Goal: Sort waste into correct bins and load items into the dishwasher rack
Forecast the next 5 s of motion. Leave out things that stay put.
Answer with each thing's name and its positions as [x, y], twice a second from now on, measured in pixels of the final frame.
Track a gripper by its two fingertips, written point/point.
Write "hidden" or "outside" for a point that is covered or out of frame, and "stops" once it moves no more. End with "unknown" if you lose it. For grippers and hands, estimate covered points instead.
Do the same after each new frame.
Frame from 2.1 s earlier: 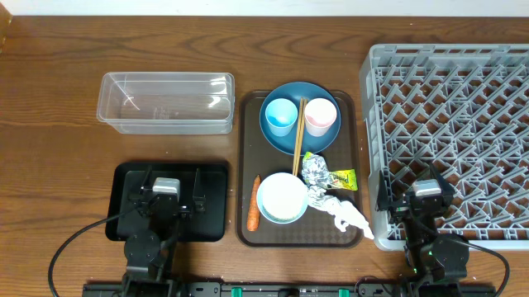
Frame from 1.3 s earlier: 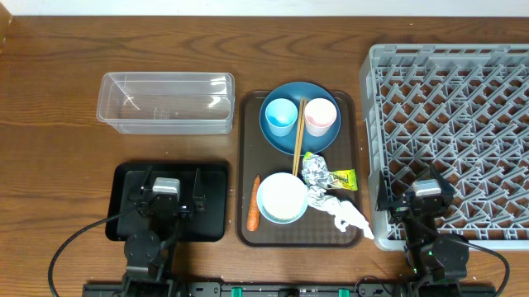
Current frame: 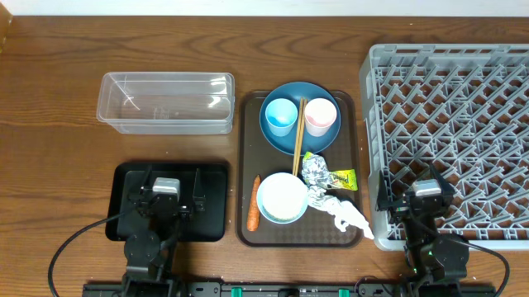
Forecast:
robot's left gripper: [153, 166]/[198, 170] [153, 166]/[198, 170] [153, 166]/[198, 170] [131, 162]/[184, 167] [162, 165]/[208, 170] [182, 201]/[222, 197] [189, 204]/[230, 204] [200, 193]/[244, 198] [212, 196]/[255, 198] [217, 208]/[258, 211] [231, 214]/[255, 218]

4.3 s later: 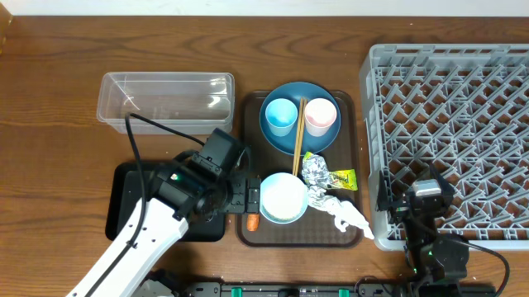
robot's left gripper: [213, 197]/[256, 199] [225, 217]/[261, 223] [236, 207]/[257, 210] [252, 186]/[275, 189] [310, 192]/[334, 195] [315, 205]/[342, 204] [316, 215]/[342, 215] [310, 211]/[337, 210] [299, 199]/[326, 197] [291, 203]/[318, 200] [306, 207]/[335, 207]

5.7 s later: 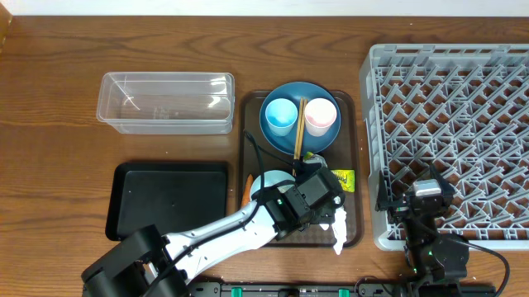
long white napkin: [335, 221] [331, 204] [317, 181] [269, 139] [208, 98] [179, 100] [188, 113] [190, 114] stops
robot's left gripper: [325, 205]/[326, 205] [329, 199]/[330, 199] [310, 177]/[311, 177] [261, 135]/[262, 135] [196, 95]/[196, 94] [185, 88]/[185, 88] [189, 108]/[192, 106] [189, 118]/[193, 116] [175, 101]/[180, 99] [184, 165]/[189, 163] [193, 160]/[199, 158]

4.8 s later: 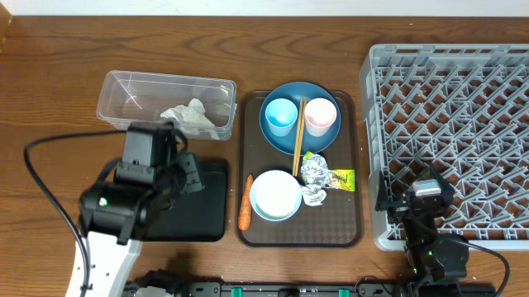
robot's left gripper: [189, 166]/[195, 165] [220, 157]/[226, 157] [250, 170]/[256, 171] [274, 178]/[280, 179] [280, 174]/[286, 175] [294, 182]/[300, 183] [303, 185]/[320, 191] [303, 199]/[327, 208] [312, 197]/[329, 203] [318, 201]/[319, 201] [314, 191]/[315, 191]

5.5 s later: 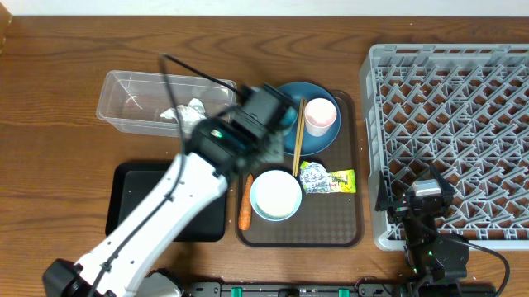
robot's left gripper: [261, 138]/[261, 138] [195, 94]/[196, 94] [186, 94]/[208, 85] [221, 142]/[262, 134] [273, 175]/[315, 184] [280, 182]/[321, 193] [280, 184]/[320, 195] [282, 184]/[322, 194] [289, 177]/[327, 186] [301, 180]/[335, 190] [322, 186]/[350, 194]

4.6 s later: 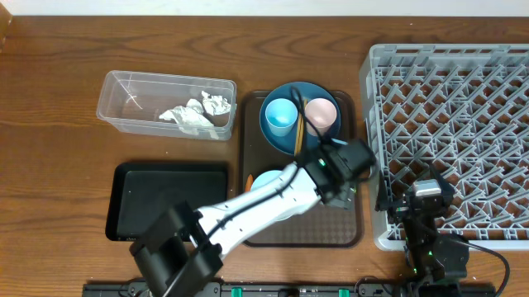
robot's left gripper: [310, 183]/[344, 194] [322, 185]/[350, 194] [320, 187]/[347, 195] [314, 185]/[339, 193] [312, 187]/[337, 194] [315, 188]/[335, 194] [324, 191]/[325, 191] [320, 193]/[321, 193] [323, 192]/[324, 192] [326, 183]/[346, 190] [330, 182]/[351, 190]

